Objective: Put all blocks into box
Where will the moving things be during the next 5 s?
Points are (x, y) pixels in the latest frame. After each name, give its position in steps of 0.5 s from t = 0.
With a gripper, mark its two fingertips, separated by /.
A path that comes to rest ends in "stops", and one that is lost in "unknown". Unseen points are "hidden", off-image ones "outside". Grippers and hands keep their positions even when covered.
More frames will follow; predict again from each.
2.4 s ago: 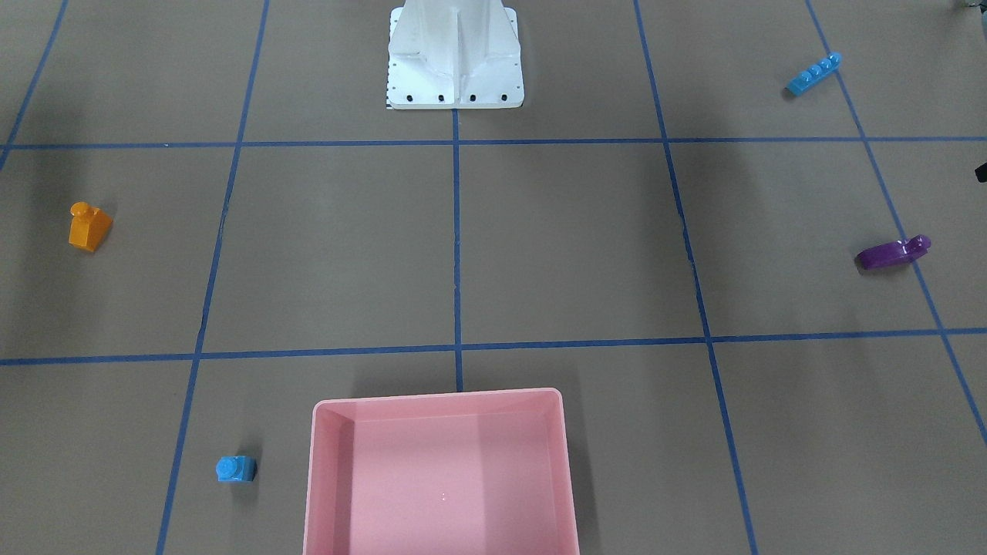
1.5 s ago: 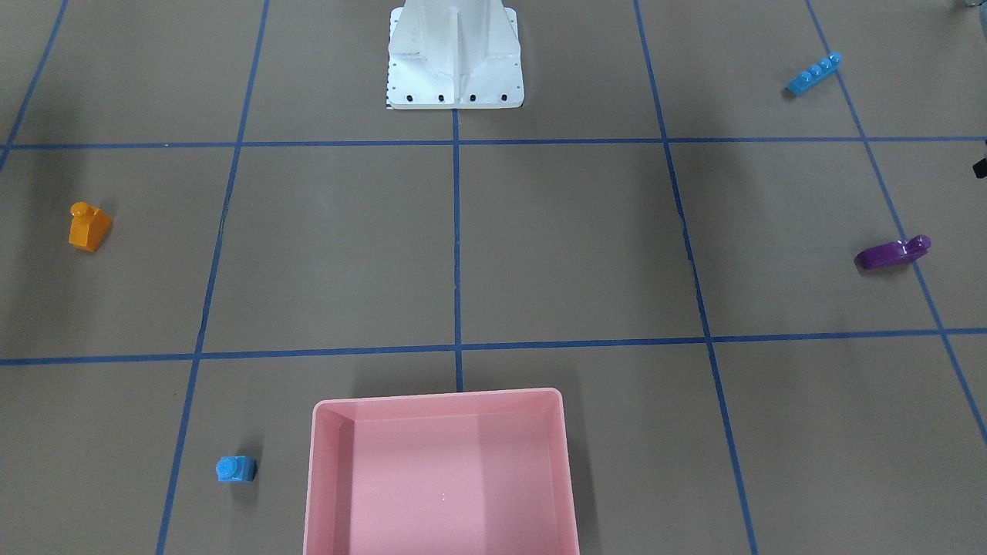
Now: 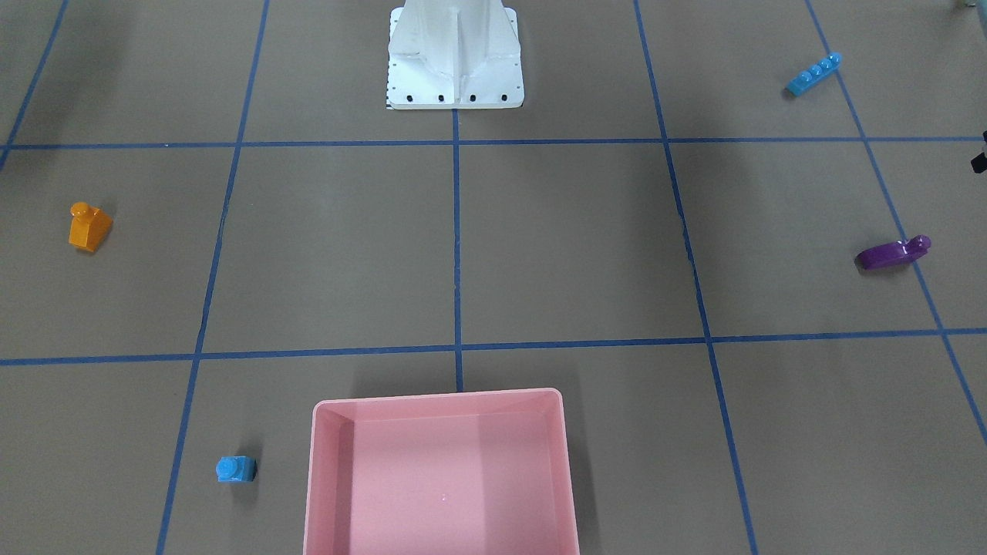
green two-stud block: hidden hidden hidden hidden hidden hidden hidden hidden hidden (328, 459) (354, 461)
robot's left gripper: outside/(975, 168) outside/(970, 156) outside/(968, 152) outside/(967, 152) outside/(967, 152) outside/(966, 152) outside/(934, 155) (909, 182)/(853, 161) (851, 178)/(803, 151) (823, 149)/(783, 119) (825, 115)/(788, 87)
robot's right gripper: outside outside outside outside outside outside outside (65, 347)/(38, 350) (288, 421)/(261, 422) (363, 442)/(337, 442) (396, 442)/(360, 443)

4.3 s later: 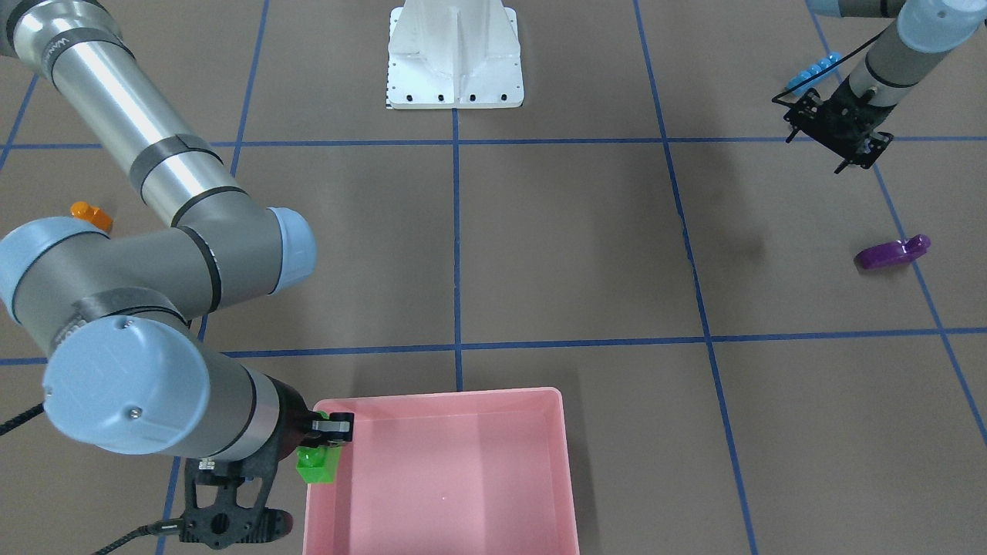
green two-stud block: (319, 458) (346, 460) (372, 463) (398, 466) stops
long blue block: (814, 74) (814, 74) (814, 74) (814, 74) (814, 74) (814, 74) (809, 71) (800, 67) (788, 72) (754, 142) (720, 211)
robot's left gripper: (828, 161)/(786, 132) (823, 125)/(785, 96) (827, 99)/(790, 71) (832, 86)/(795, 61) (827, 77)/(791, 53) (829, 81)/(795, 57) (829, 81)/(800, 61) (812, 72)/(800, 65) (775, 87)/(761, 80) (753, 160)/(737, 152) (733, 223)/(712, 216)
robot's right gripper: (351, 440)/(324, 440) (386, 443)/(358, 443) (410, 445)/(341, 448) (371, 429)/(299, 433) (336, 420)/(266, 422) (319, 413)/(250, 416) (280, 413)/(212, 414) (189, 392)/(126, 390) (110, 334)/(51, 332) (66, 269)/(12, 262) (90, 247)/(40, 240)

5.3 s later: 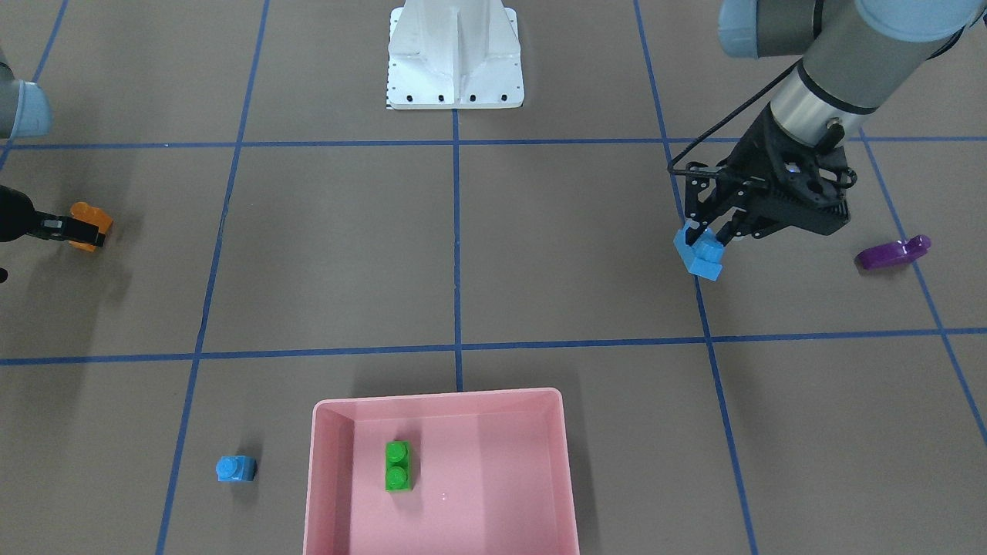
long blue block: (700, 251) (619, 365) (559, 448) (537, 480) (520, 506) stops
orange block: (89, 227) (92, 229) (112, 257) (161, 329) (219, 395) (314, 437) (406, 478) (437, 478) (468, 478) (481, 478) (481, 478)
purple block: (893, 253) (893, 253) (893, 253) (893, 253) (893, 253) (893, 253) (893, 253) (893, 253) (893, 253) (873, 269) (839, 297)
robot's left gripper: (711, 249)/(689, 242) (637, 338)/(612, 333) (545, 452)/(519, 449) (535, 459)/(491, 453) (676, 434)/(604, 417) (854, 374)/(788, 344) (925, 301)/(874, 265) (933, 262)/(895, 224) (922, 260)/(888, 221) (906, 268)/(880, 237) (876, 284)/(861, 270)
robot's right gripper: (102, 241)/(53, 235) (119, 233)/(72, 224) (125, 222)/(105, 219) (163, 279)/(144, 276) (237, 403)/(213, 397) (353, 477)/(330, 467) (423, 464)/(393, 452) (449, 462)/(386, 439) (446, 466)/(383, 443) (409, 490)/(346, 463) (299, 505)/(237, 483)

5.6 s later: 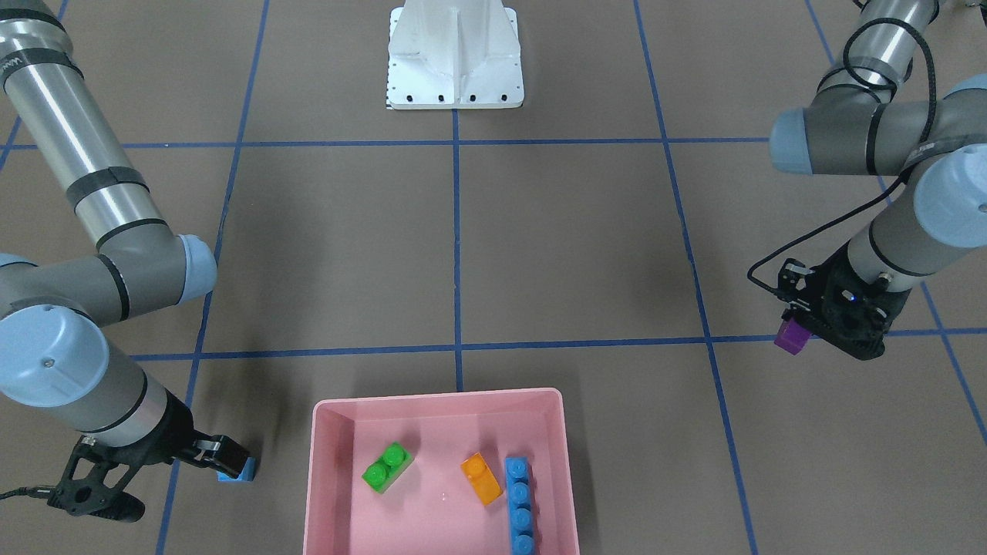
purple block: (800, 328) (703, 365) (610, 401) (558, 429) (518, 452) (526, 452) stops
small blue block: (236, 469) (238, 470) (241, 475) (263, 507) (281, 533) hidden hidden hidden hidden hidden hidden
robot's left gripper: (809, 327)/(787, 314) (729, 355)/(703, 345) (618, 395)/(591, 387) (554, 430)/(528, 424) (542, 447)/(495, 435) (625, 434)/(553, 413) (819, 389)/(747, 362) (976, 324)/(904, 302) outside/(941, 254) outside outside
robot's right gripper: (236, 471)/(176, 458) (262, 461)/(203, 453) (268, 476)/(231, 474) (253, 514)/(227, 514) (324, 529)/(295, 526) (398, 492)/(339, 487) (349, 425)/(280, 420) (165, 333)/(94, 330) outside outside outside

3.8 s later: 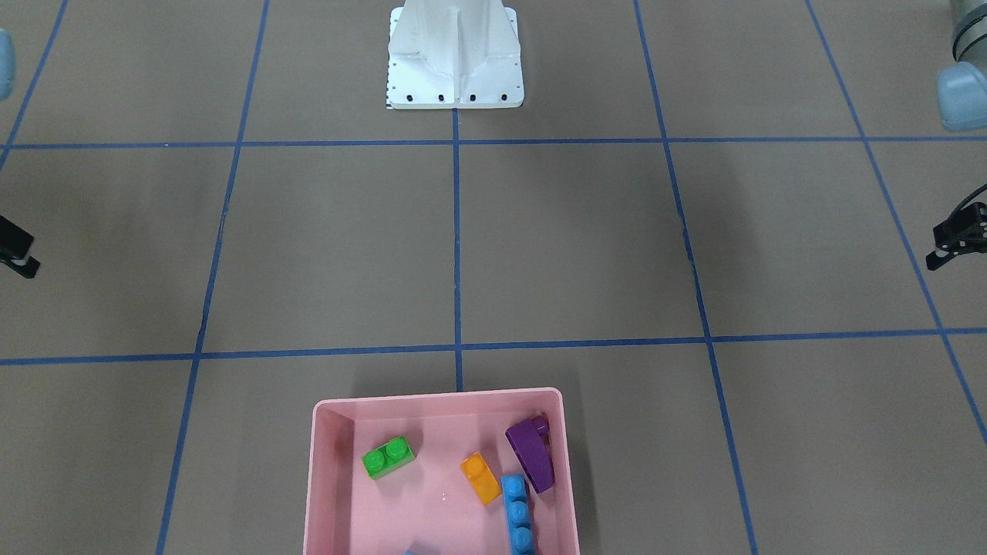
robot's left gripper: outside/(931, 266) outside outside outside outside outside outside outside outside stops
robot's right gripper: (33, 273)/outside outside outside outside outside outside outside stops

